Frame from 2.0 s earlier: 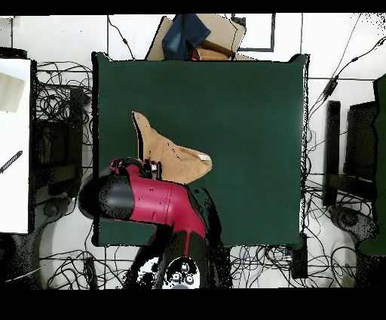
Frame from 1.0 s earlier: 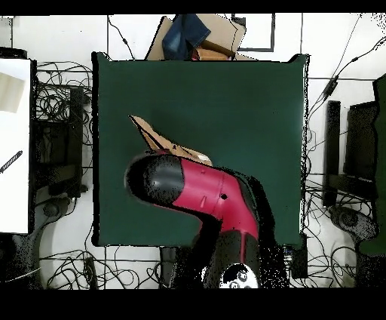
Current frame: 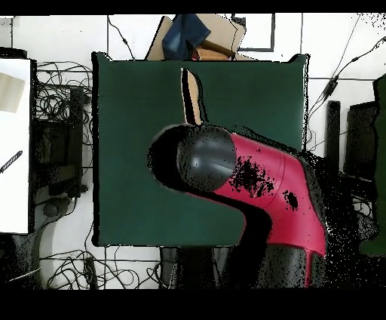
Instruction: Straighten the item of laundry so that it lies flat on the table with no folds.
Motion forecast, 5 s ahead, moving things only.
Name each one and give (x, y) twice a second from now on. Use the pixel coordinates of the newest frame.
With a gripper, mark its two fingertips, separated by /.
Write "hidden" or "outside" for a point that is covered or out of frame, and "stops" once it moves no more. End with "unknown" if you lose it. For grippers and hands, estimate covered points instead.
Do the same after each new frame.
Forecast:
tan towel: (197, 138) (211, 135) (235, 129) (249, 120) (252, 109) (245, 103) (232, 110) (220, 109) stops
gripper: (199, 143)/(199, 143) (225, 140)/(225, 140) (260, 131)/(260, 131) (276, 127)/(276, 127) (277, 106)/(277, 106) (248, 100)/(248, 100) (196, 103)/(196, 103) (174, 121)/(187, 119) (179, 141)/(191, 141) (195, 139)/(207, 139) (223, 124)/(235, 126)

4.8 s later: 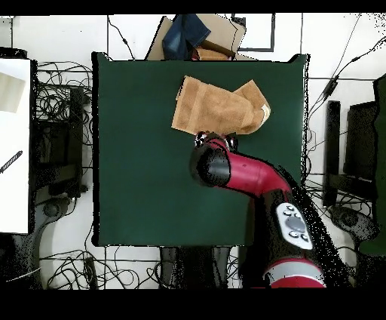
gripper: (213, 130)/(225, 132) (232, 109)/(244, 112) (227, 105)/(238, 107) (219, 109)/(230, 110) (218, 112)/(230, 112) (224, 112)/(236, 112) (226, 111)/(239, 112) (225, 119)/(237, 119) (220, 123)/(231, 122) (216, 121)/(227, 120) (219, 118)/(225, 117)

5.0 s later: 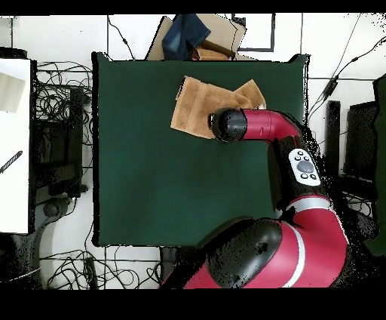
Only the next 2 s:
gripper: (218, 118)/(226, 117) (222, 116)/(222, 116) (221, 116)/(221, 116) (219, 126)/(219, 126) (218, 136)/(219, 136)

